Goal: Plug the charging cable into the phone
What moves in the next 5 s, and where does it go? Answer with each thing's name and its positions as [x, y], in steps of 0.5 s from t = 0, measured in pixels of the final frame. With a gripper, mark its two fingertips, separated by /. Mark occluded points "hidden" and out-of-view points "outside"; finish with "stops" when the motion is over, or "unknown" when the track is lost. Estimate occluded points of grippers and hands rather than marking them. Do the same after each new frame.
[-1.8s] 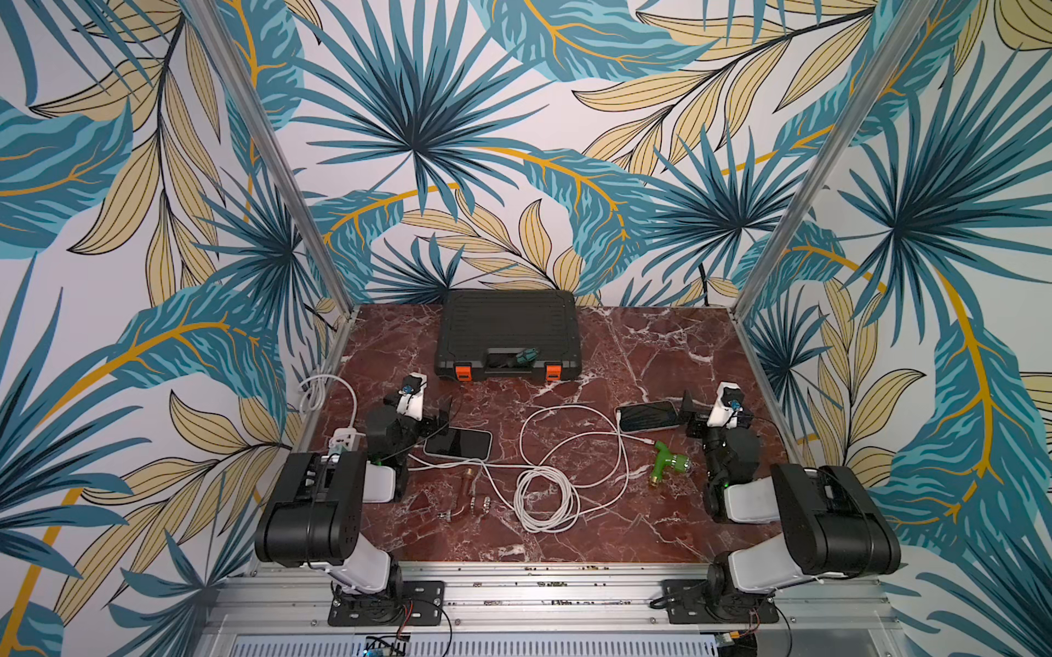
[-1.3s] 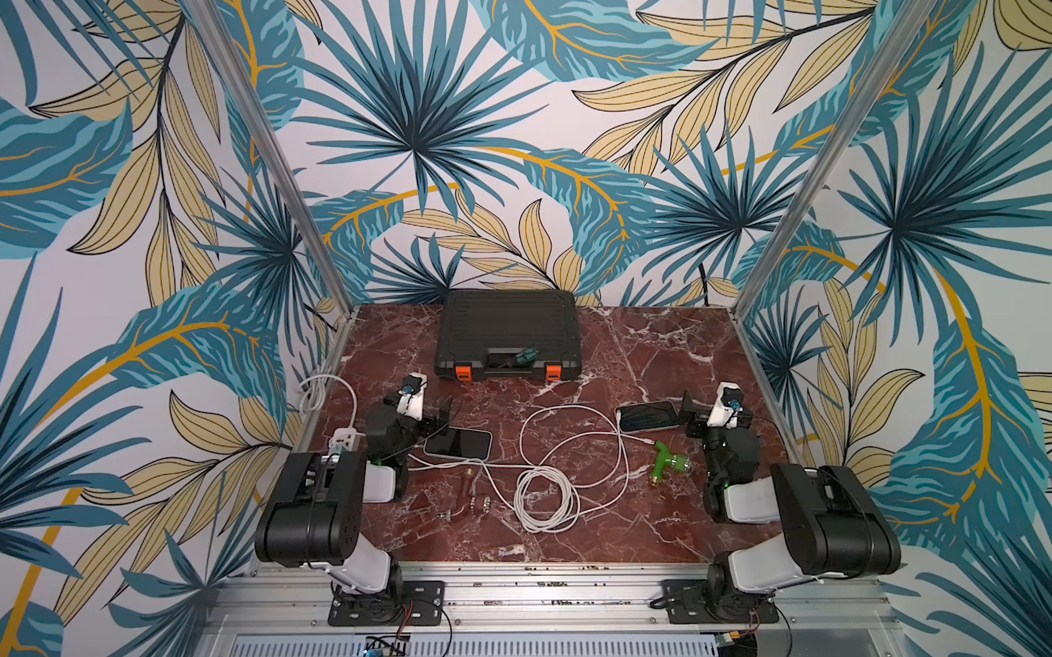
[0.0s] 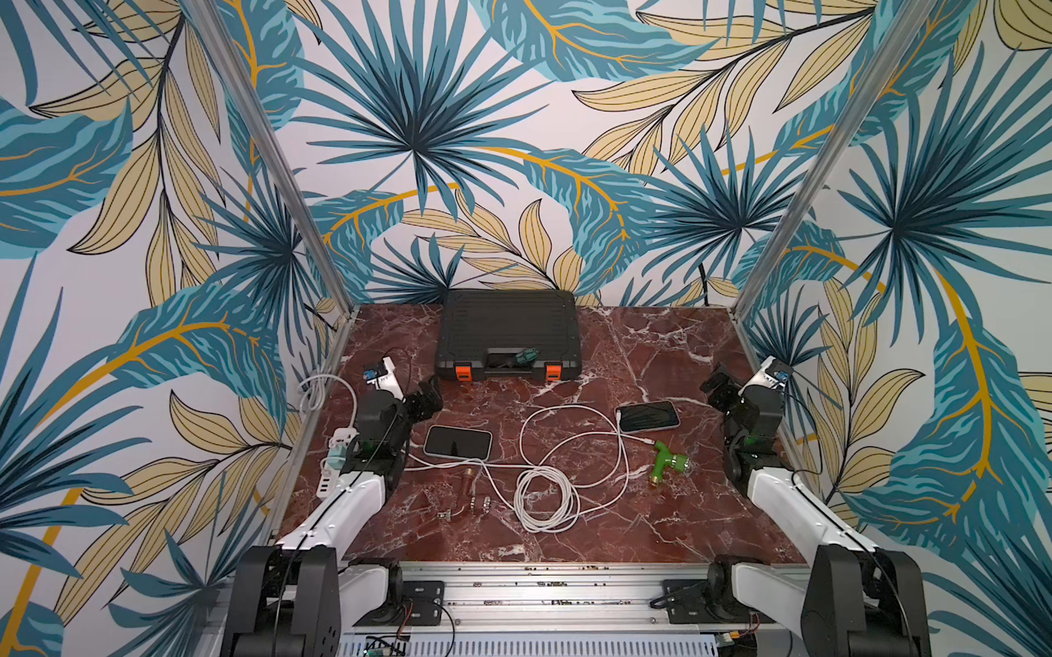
left gripper: [436, 379]/[441, 404] [563, 418]/[555, 444] [615, 439]/[602, 463] [632, 450]/[617, 472] [639, 459]/[622, 478] [640, 459]/[624, 477] [638, 454]/[622, 472] [636, 446]/[622, 462] [631, 445]/[615, 458] stops
right gripper: [717, 370]/[702, 389] [706, 391]/[692, 412] [702, 400]/[689, 422] [702, 404]/[689, 425] [702, 406]/[690, 427] [700, 409]/[689, 428] stops

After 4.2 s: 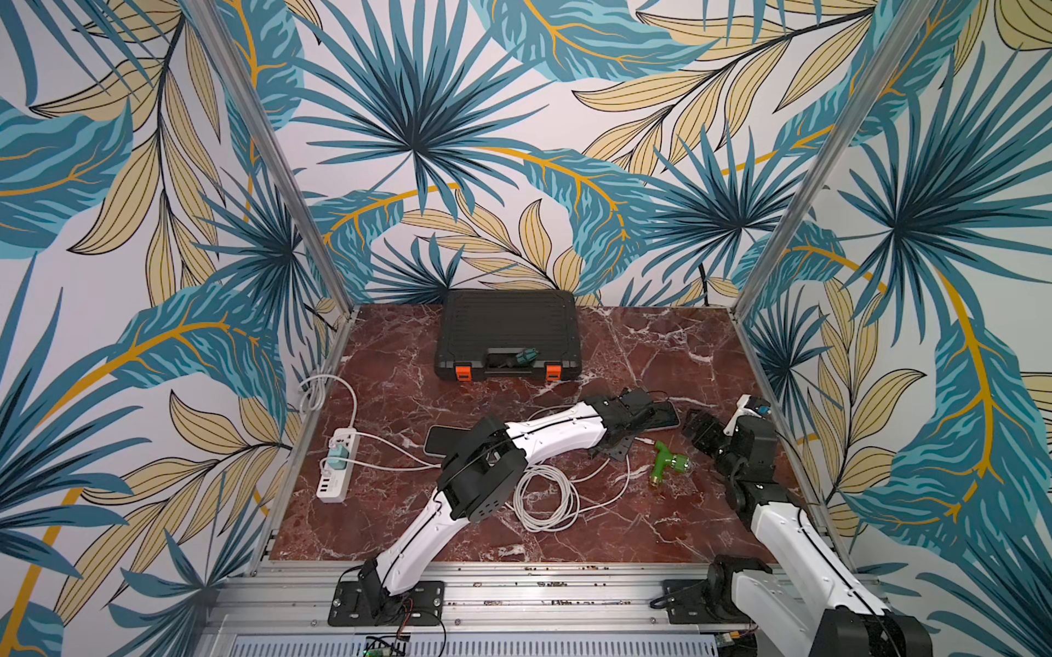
right gripper: [694, 411]/[682, 430] [693, 411]/[682, 430] [692, 412]/[682, 430] [687, 415]/[678, 433] [664, 417]/[658, 437] [640, 408]/[635, 426] [635, 398]/[629, 416] stops

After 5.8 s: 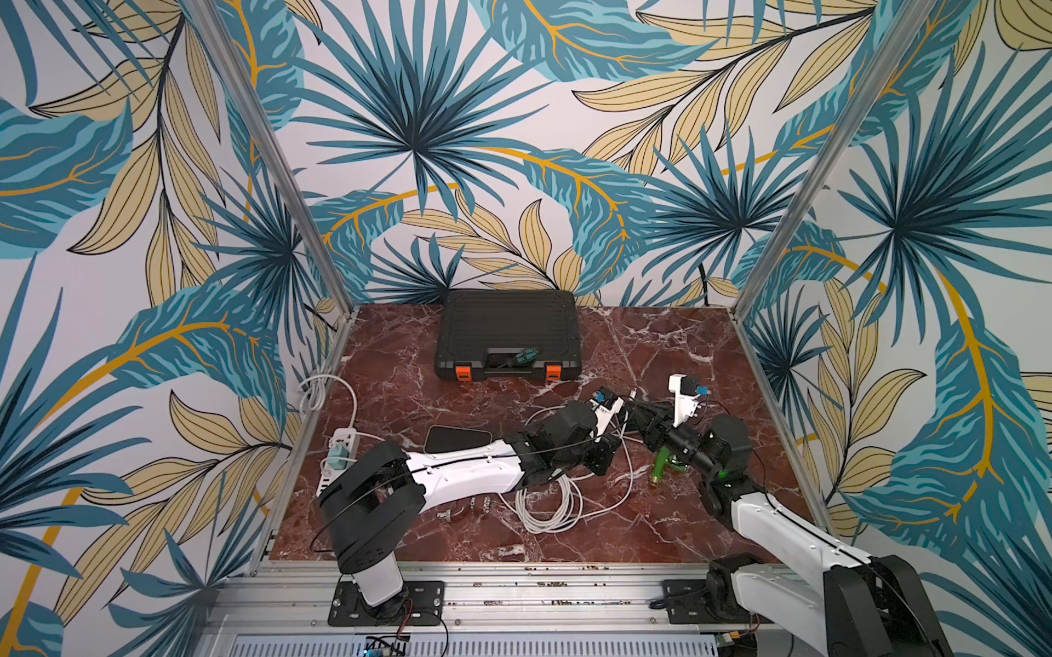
left gripper: [621, 439]/[616, 443] [621, 439]/[616, 443] [622, 438]/[616, 447] [623, 437]/[615, 452] [623, 453]/[607, 476] [518, 411]/[518, 442] [496, 424]/[490, 452] [474, 438]/[463, 462] [465, 442]/[453, 467] [465, 439]/[453, 467] [462, 431]/[453, 461]

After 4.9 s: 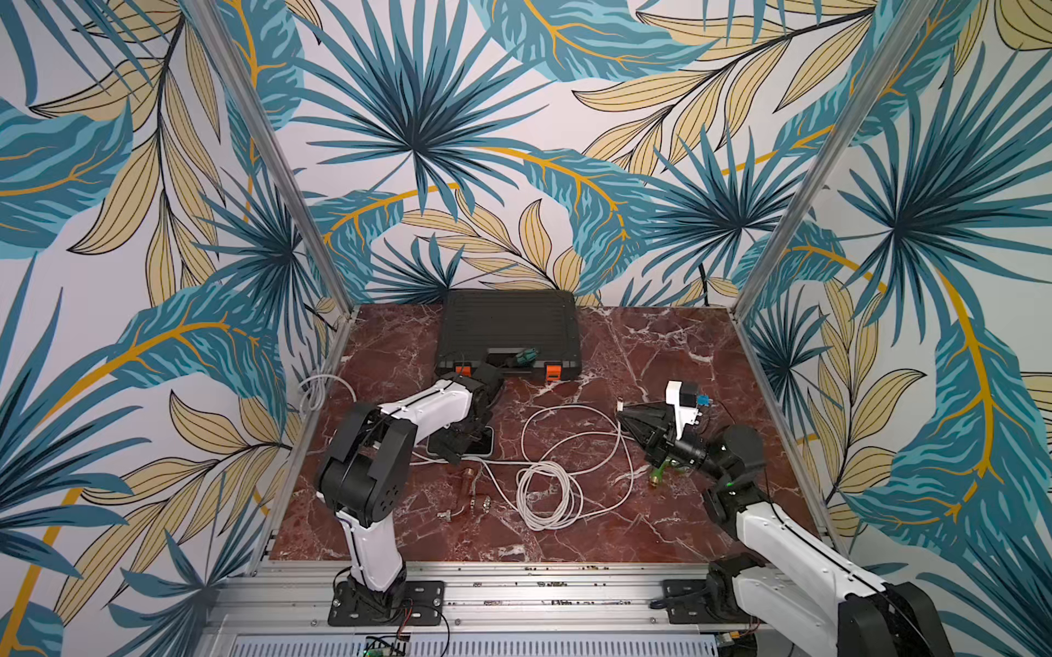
black phone with pale rim: [459, 442] [460, 440] [460, 440] [461, 439] [464, 437] [464, 437] [465, 435] [473, 428] stops
left gripper: [462, 432]/[452, 462] [464, 425]/[457, 457] [462, 426]/[454, 460] [461, 425]/[453, 458] [464, 420]/[455, 452] [462, 420]/[452, 454] [464, 420]/[450, 458] [476, 412]/[453, 436] stops

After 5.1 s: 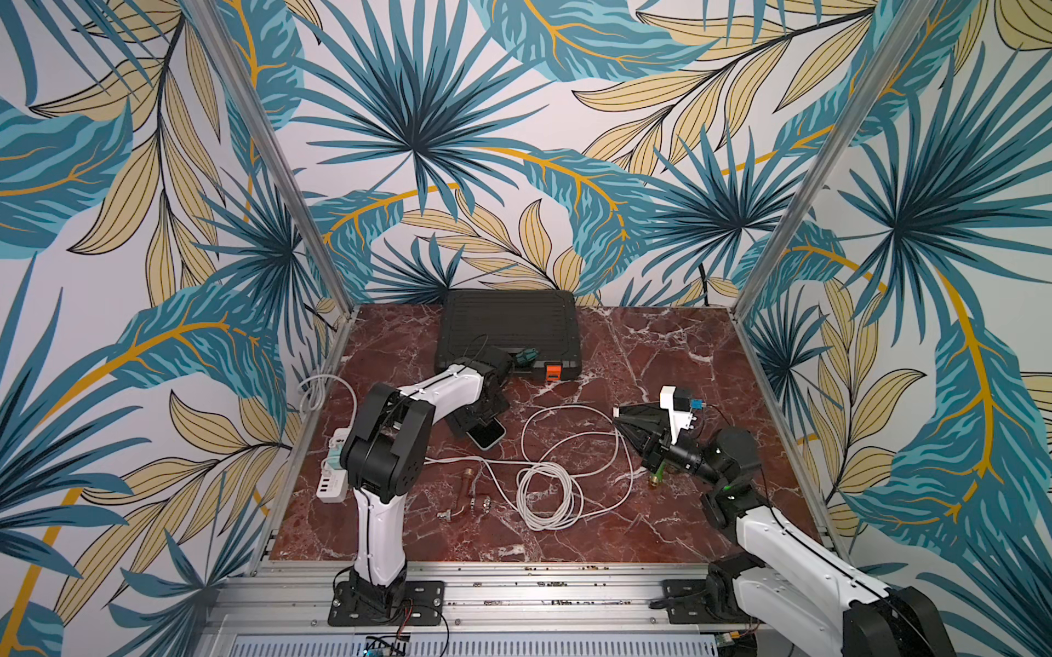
black phone with pale rim: [477, 424] [477, 424] [477, 424] [477, 424] [478, 418] [480, 397] [488, 374] [498, 355] stops
left gripper: [483, 411]/[457, 432] [483, 411]/[457, 432] [485, 411]/[458, 432] [485, 412]/[458, 432] [491, 407]/[458, 426] [497, 390]/[463, 404] [504, 371]/[471, 382] [514, 355]/[481, 365] stops
right gripper: [615, 417]/[613, 422] [613, 417]/[612, 422] [613, 417]/[612, 422] [613, 417]/[612, 422] [611, 419]/[610, 424] [603, 414]/[601, 419] [577, 411]/[576, 416] [543, 413]/[543, 418] [531, 413]/[531, 418] [526, 412]/[526, 417] [521, 411]/[521, 416]

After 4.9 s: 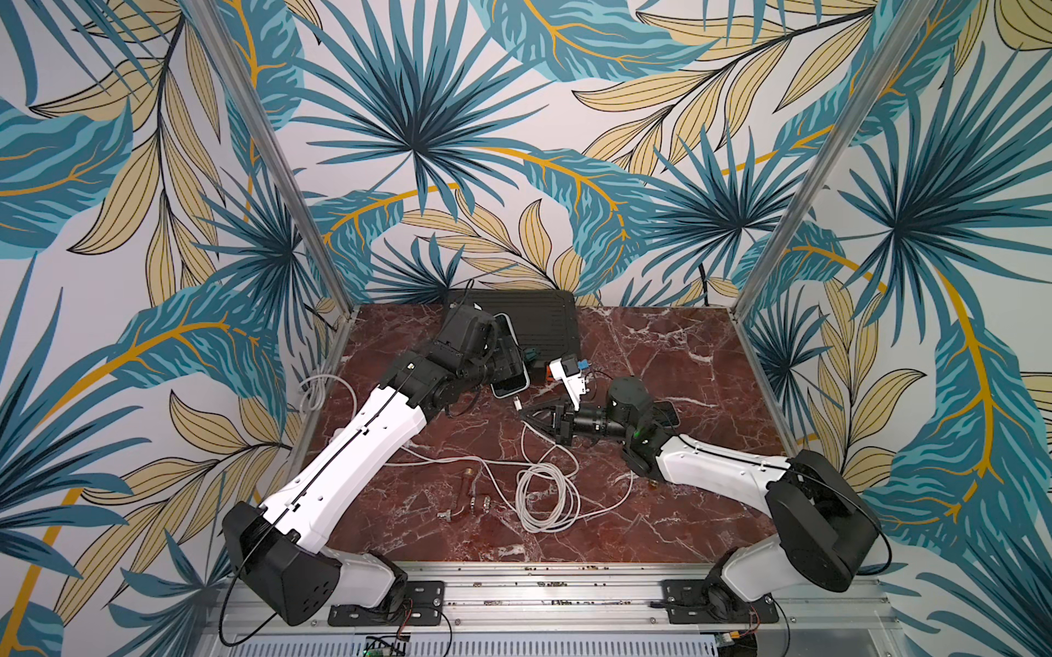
black phone with pale rim: [503, 355] [505, 356] [506, 361] [506, 361] [505, 361] [504, 363] [503, 365] [501, 368] [498, 371] stops
left gripper: [519, 356]/[487, 366] [521, 358]/[488, 368] [521, 363]/[490, 373] [521, 363]/[490, 373] [520, 363]/[489, 373] [519, 364]/[488, 374] [518, 366]/[487, 376] [516, 370]/[485, 379] [515, 375]/[483, 384] stops

